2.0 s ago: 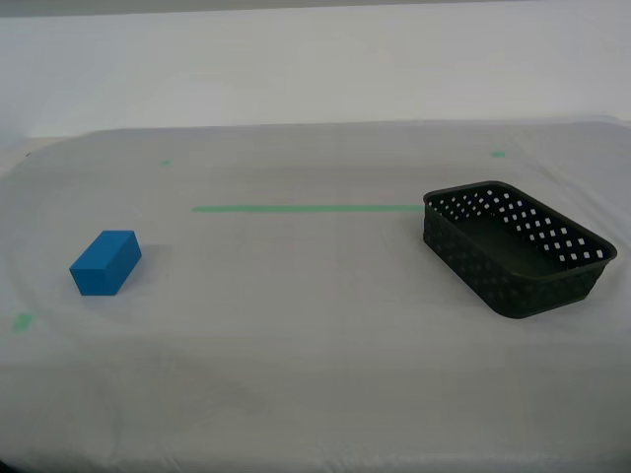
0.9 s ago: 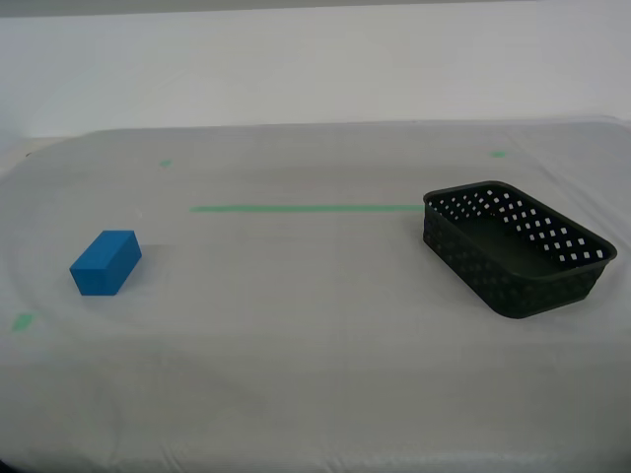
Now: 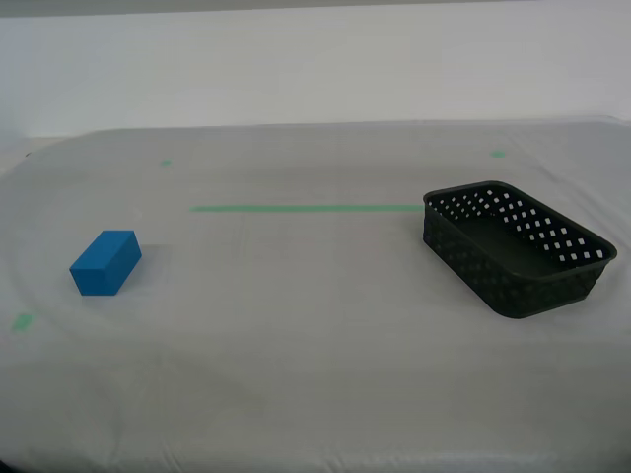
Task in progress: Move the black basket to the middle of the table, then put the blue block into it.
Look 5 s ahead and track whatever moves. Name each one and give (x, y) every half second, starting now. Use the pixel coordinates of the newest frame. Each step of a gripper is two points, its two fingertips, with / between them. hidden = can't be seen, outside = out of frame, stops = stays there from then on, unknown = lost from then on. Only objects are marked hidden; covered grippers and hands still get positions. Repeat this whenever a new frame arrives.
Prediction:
robot's right gripper: outside outside outside outside outside outside outside outside (624, 107)/(624, 107) (601, 126)/(601, 126) (605, 125)/(608, 125)

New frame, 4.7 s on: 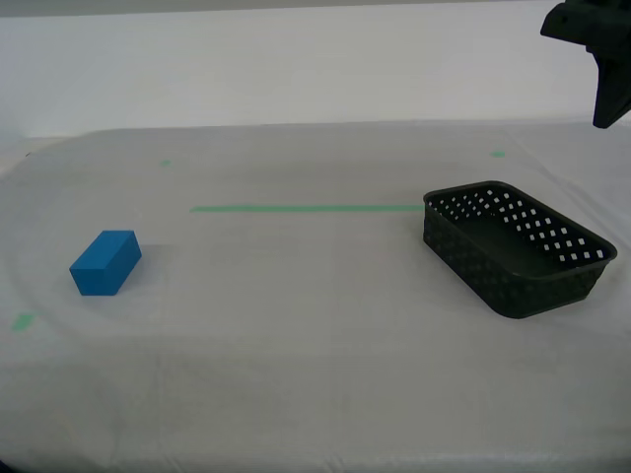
robot's right gripper: (598, 125)/(598, 125) (596, 125)/(613, 124) (569, 123)/(622, 121) (560, 122)/(622, 119) (558, 122)/(620, 119) (556, 122)/(618, 119) (555, 140)/(615, 133) (550, 174)/(608, 164) (546, 194)/(603, 180) (536, 222)/(590, 207) (519, 235)/(570, 220)

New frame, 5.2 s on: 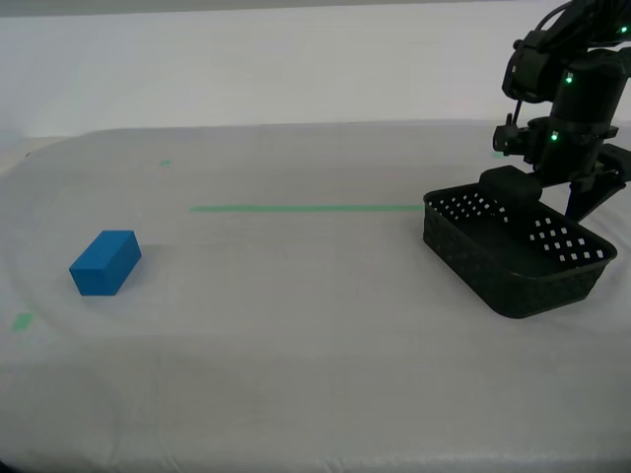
black perforated basket: (517, 248) (517, 248) (517, 248) (519, 247) (517, 236) (505, 197) (483, 167) (431, 134) (364, 135) (352, 151) (347, 167)
robot's right gripper: (516, 240)/(566, 226) (521, 237)/(561, 226) (533, 234)/(548, 230) (539, 232)/(540, 232) (539, 224)/(540, 224) (543, 178)/(544, 178) (523, 159)/(523, 159) (469, 124)/(469, 124) (404, 129)/(404, 129) (375, 155)/(376, 155) (380, 163)/(380, 163)

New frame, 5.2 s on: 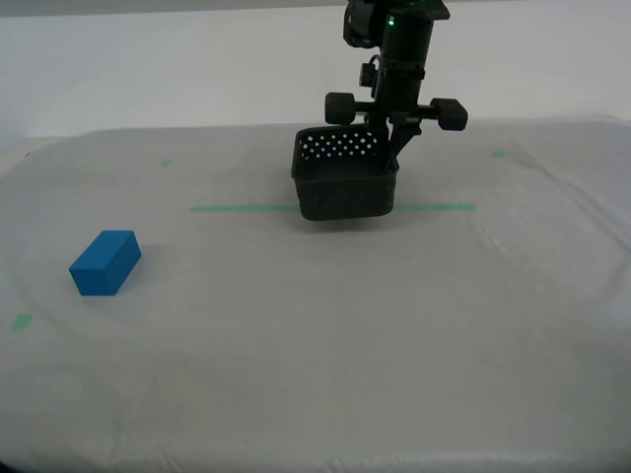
black perforated basket: (345, 172) (348, 186) (353, 192) stops
robot's right gripper: (382, 167)/(382, 167) (384, 179)/(384, 179) (389, 184)/(391, 184) (381, 182)/(401, 182) (364, 181)/(414, 180) (364, 182)/(414, 180) (362, 159)/(414, 158) (368, 118)/(423, 117) (396, 85)/(454, 80) (425, 48)/(488, 41) (462, 33)/(529, 27)

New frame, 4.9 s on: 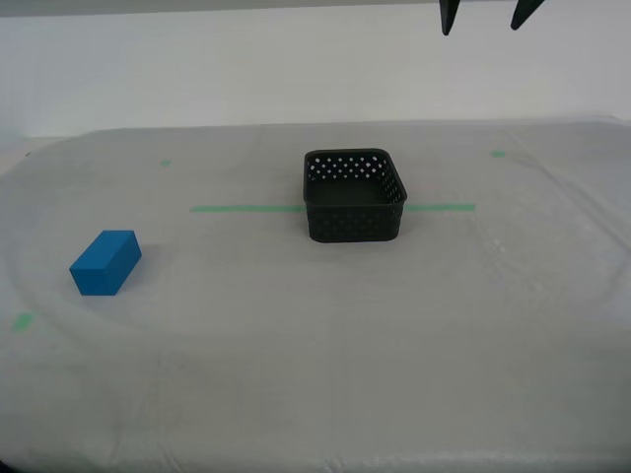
robot's right gripper: (448, 31)/(514, 24) (517, 51)/(589, 44) (531, 98)/(598, 90) (526, 110)/(590, 107) stops

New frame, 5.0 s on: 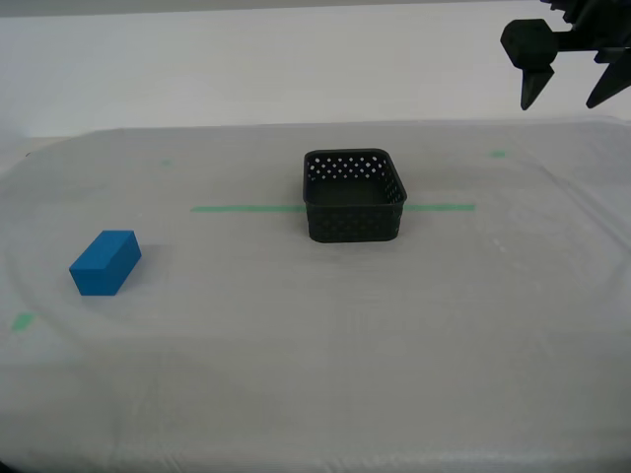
robot's left gripper: outside outside outside outside (0, 149)/(31, 147) outside/(65, 175) (28, 189)/(99, 184) (48, 224)/(115, 220) (77, 254)/(139, 251) (82, 255)/(145, 255) (86, 259)/(149, 258)

